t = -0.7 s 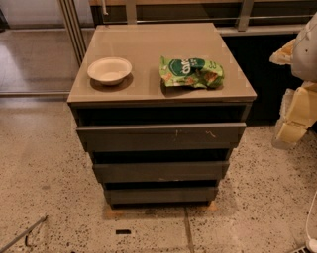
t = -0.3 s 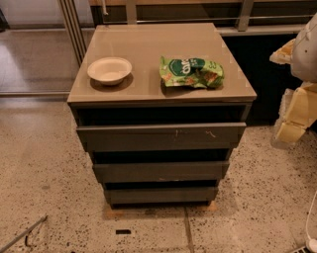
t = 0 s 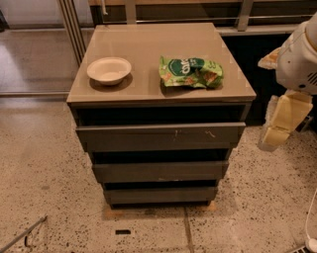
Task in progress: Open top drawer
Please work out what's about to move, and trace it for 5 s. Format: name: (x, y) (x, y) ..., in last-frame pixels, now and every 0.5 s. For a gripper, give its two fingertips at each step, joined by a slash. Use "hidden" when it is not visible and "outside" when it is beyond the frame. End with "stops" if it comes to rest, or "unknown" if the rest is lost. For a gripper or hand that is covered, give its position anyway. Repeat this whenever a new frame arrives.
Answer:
robot gripper: (259, 64)/(266, 148) (245, 74)/(247, 153) (234, 85)/(234, 157) (223, 95)/(224, 160) (213, 106)/(214, 164) (210, 112)/(210, 167) (210, 117)/(211, 170) (208, 118)/(209, 169) (204, 117)/(205, 164) (199, 116)/(200, 160) (195, 117)/(197, 160)

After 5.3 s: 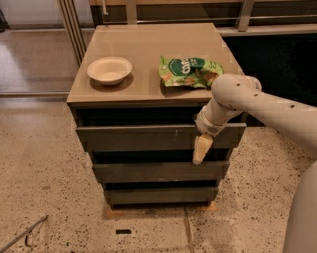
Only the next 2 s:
dark gray drawer: (161, 130) (161, 132) (161, 135) (161, 139) (161, 144)
robot gripper: (194, 118)/(197, 162) (197, 121)/(199, 165) (199, 124)/(203, 168) (202, 130)/(207, 175) (205, 138)/(212, 183)

